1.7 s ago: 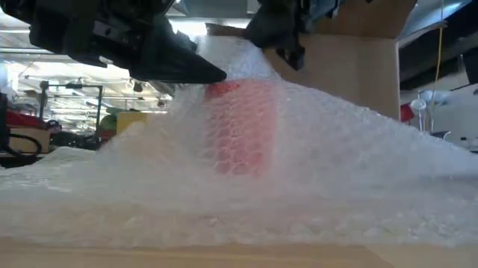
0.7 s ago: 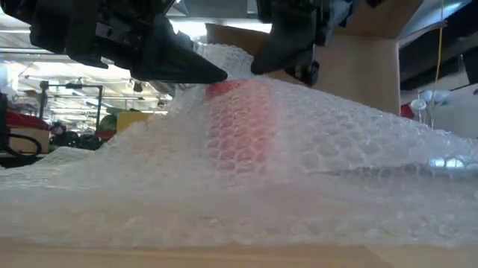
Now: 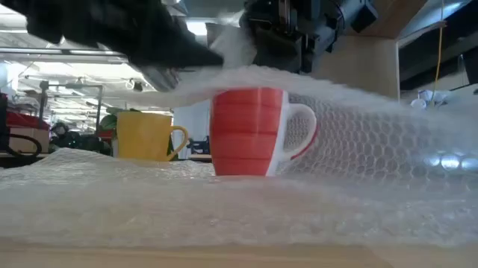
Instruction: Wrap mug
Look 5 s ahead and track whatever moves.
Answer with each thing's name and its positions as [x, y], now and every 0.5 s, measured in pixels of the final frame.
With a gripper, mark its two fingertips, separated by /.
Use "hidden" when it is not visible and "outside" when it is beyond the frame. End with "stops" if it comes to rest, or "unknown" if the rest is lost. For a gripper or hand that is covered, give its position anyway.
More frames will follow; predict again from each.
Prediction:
red mug with white handle: [253, 129] [255, 129] [264, 129] [280, 128] [272, 122] [274, 123] [280, 129] [282, 132] [280, 132] [276, 132] [273, 132]
bubble wrap sheet: [280, 156] [279, 155] [276, 153] [281, 143] [286, 137] [290, 136] [291, 137] [295, 135] [292, 134] [287, 136] [285, 147]
left gripper: [223, 61]/[218, 60] [209, 109]/[204, 107] [215, 136]/[211, 134] [239, 136]/[237, 133] [231, 141]/[230, 137] [236, 147]/[236, 142] [208, 125]/[209, 120] [177, 106]/[180, 99] [194, 62]/[193, 57] [192, 46]/[190, 41] [217, 66]/[214, 61]
right gripper: [258, 86]/[266, 86] [259, 88]/[267, 88] [266, 88]/[274, 88] [275, 87]/[283, 87] [263, 80]/[270, 80] [260, 80]/[267, 80] [262, 85]/[270, 85] [261, 86]/[270, 86] [260, 87]/[269, 87] [255, 87]/[263, 87] [254, 89]/[262, 89]

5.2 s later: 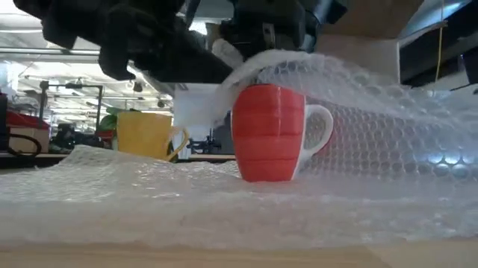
bubble wrap sheet: [285, 153] [279, 157] [281, 156] [290, 139] [277, 142] [275, 142] [289, 136] [288, 136] [285, 141] [286, 141] [291, 140]
left gripper: [236, 77]/[232, 73] [235, 78]/[232, 74] [236, 80]/[232, 75] [236, 80]/[232, 76] [236, 82]/[232, 77] [215, 77]/[212, 72] [208, 86]/[211, 80] [214, 79]/[217, 73] [221, 55]/[218, 51] [226, 72]/[222, 67] [235, 75]/[230, 72]
right gripper: [255, 90]/[263, 90] [249, 83]/[258, 83] [261, 70]/[269, 70] [255, 85]/[263, 85] [257, 95]/[265, 95] [258, 98]/[267, 98] [264, 82]/[272, 82] [259, 89]/[267, 89] [264, 100]/[272, 100] [264, 96]/[272, 96] [263, 78]/[271, 78]

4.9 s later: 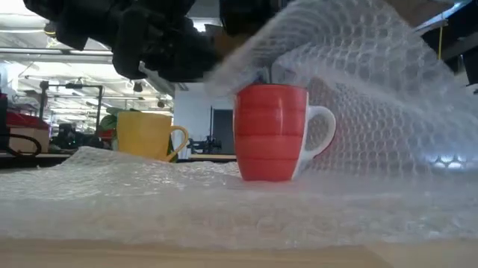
bubble wrap sheet: [293, 139] [284, 144] [276, 149] [267, 154] [261, 156] [258, 158] [258, 158] [267, 152] [267, 152] [265, 152] [263, 152]
left gripper: [235, 75]/[229, 71] [236, 77]/[231, 73] [238, 78]/[233, 74] [239, 80]/[235, 75] [239, 75]/[235, 70] [242, 79]/[238, 74] [238, 82]/[234, 77] [238, 83]/[234, 79] [238, 84]/[233, 80] [236, 85]/[232, 81] [236, 81]/[231, 76]
right gripper: [263, 77]/[271, 77] [263, 85]/[271, 85] [262, 93]/[271, 93] [262, 100]/[270, 100] [265, 105]/[273, 105] [267, 108]/[275, 108] [262, 105]/[270, 105] [261, 83]/[270, 83] [261, 78]/[269, 78] [259, 85]/[268, 85] [259, 93]/[268, 93]

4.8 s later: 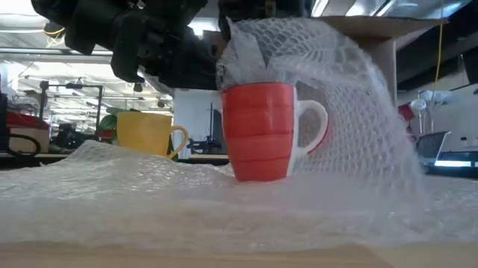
red mug with white handle: [265, 131] [266, 131] [267, 131] [268, 131] [266, 131] [264, 131] [264, 131] [264, 131] [262, 130] [264, 129] [280, 128]
bubble wrap sheet: [264, 152] [262, 153] [259, 154] [258, 155] [257, 156] [258, 156] [256, 162] [237, 170] [227, 176] [228, 179] [246, 181]
left gripper: [235, 86]/[231, 81] [237, 74]/[232, 69] [238, 61]/[234, 57] [243, 65]/[238, 61] [243, 77]/[239, 73] [242, 81]/[238, 77] [241, 81]/[237, 77] [239, 81]/[236, 76] [216, 76]/[216, 71] [213, 121]/[214, 115] [220, 157]/[224, 150]
right gripper: [258, 91]/[267, 91] [261, 95]/[269, 95] [263, 99]/[271, 99] [265, 103]/[273, 103] [261, 90]/[270, 90] [259, 71]/[267, 71] [255, 73]/[264, 73] [257, 90]/[265, 90] [258, 95]/[266, 95] [259, 93]/[267, 93] [271, 95]/[279, 95]

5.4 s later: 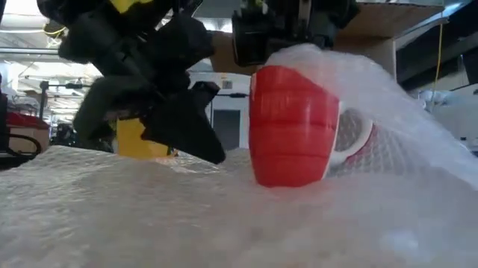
red mug with white handle: [300, 126] [297, 123] [297, 123] [297, 123] [296, 122] [296, 122] [295, 122] [294, 121] [294, 121] [288, 121] [283, 122]
bubble wrap sheet: [270, 182] [273, 181] [273, 180] [273, 180] [272, 178] [266, 175] [261, 171] [251, 164] [235, 153] [226, 106] [221, 107]
left gripper: [219, 163]/[225, 157] [164, 106]/[170, 101] [75, 148]/[91, 141] [55, 137]/[71, 130] [16, 146]/[47, 140] [38, 138]/[65, 130] [60, 130]/[84, 121] [89, 101]/[110, 91] [130, 40]/[149, 31] [162, 19]/[181, 8] [199, 35]/[213, 26]
right gripper: [285, 97]/[294, 97] [284, 95]/[293, 95] [285, 95]/[294, 95] [284, 94]/[293, 94] [284, 94]/[293, 94] [283, 93]/[292, 93] [283, 93]/[292, 93] [282, 93]/[291, 93] [282, 93]/[291, 93] [279, 91]/[288, 91] [276, 89]/[285, 89]

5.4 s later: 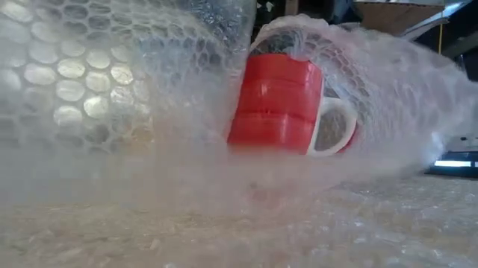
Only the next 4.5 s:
red mug with white handle: [279, 122] [279, 121] [273, 123] [267, 123] [262, 122] [258, 122] [256, 119] stops
bubble wrap sheet: [217, 108] [194, 130] [176, 119] [190, 130] [188, 131] [187, 128] [183, 117] [175, 101] [172, 104] [175, 110]
left gripper: [228, 48]/[239, 39] [232, 84]/[238, 77] [231, 90]/[238, 83] [207, 77]/[215, 69] [210, 61]/[218, 52] [222, 69]/[231, 60] [194, 79]/[204, 71] [168, 72]/[180, 64] [170, 62]/[181, 54] [171, 42]/[183, 34]
right gripper: [274, 88]/[283, 88] [267, 89]/[276, 89] [261, 89]/[270, 89] [257, 89]/[266, 89] [253, 89]/[262, 89] [250, 87]/[259, 87] [247, 82]/[256, 82] [245, 76]/[254, 76] stops

